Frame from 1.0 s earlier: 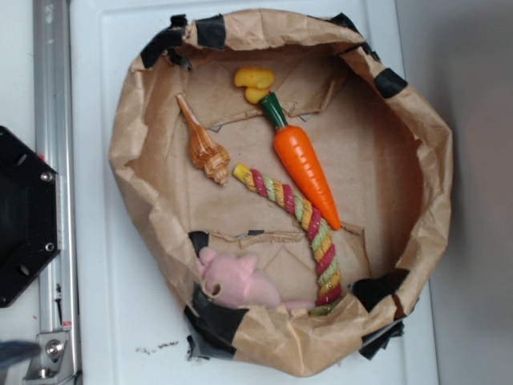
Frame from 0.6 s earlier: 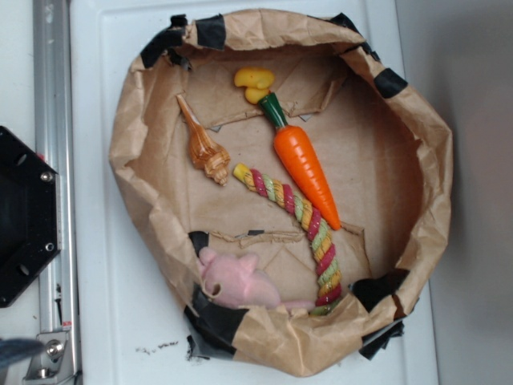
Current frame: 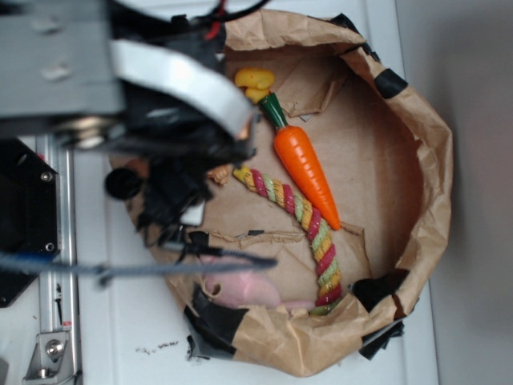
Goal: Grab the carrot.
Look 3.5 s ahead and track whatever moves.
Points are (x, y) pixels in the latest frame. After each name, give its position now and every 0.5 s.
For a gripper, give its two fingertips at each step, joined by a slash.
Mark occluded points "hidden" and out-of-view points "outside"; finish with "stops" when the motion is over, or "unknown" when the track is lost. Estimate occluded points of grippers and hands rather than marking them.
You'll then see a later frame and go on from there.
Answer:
orange toy carrot: (302, 162) (302, 162) (302, 162) (302, 162) (302, 162) (305, 167) (298, 187) (303, 196)
multicolored twisted rope: (306, 226) (306, 226) (306, 226) (306, 226) (306, 226) (317, 234) (325, 243) (328, 245)
black robot gripper: (191, 172)/(215, 104) (208, 164)/(232, 96) (222, 164)/(248, 98) (246, 161)/(279, 102) (263, 154)/(306, 104) (274, 174)/(318, 128) (281, 201)/(309, 164) (287, 203)/(312, 172)

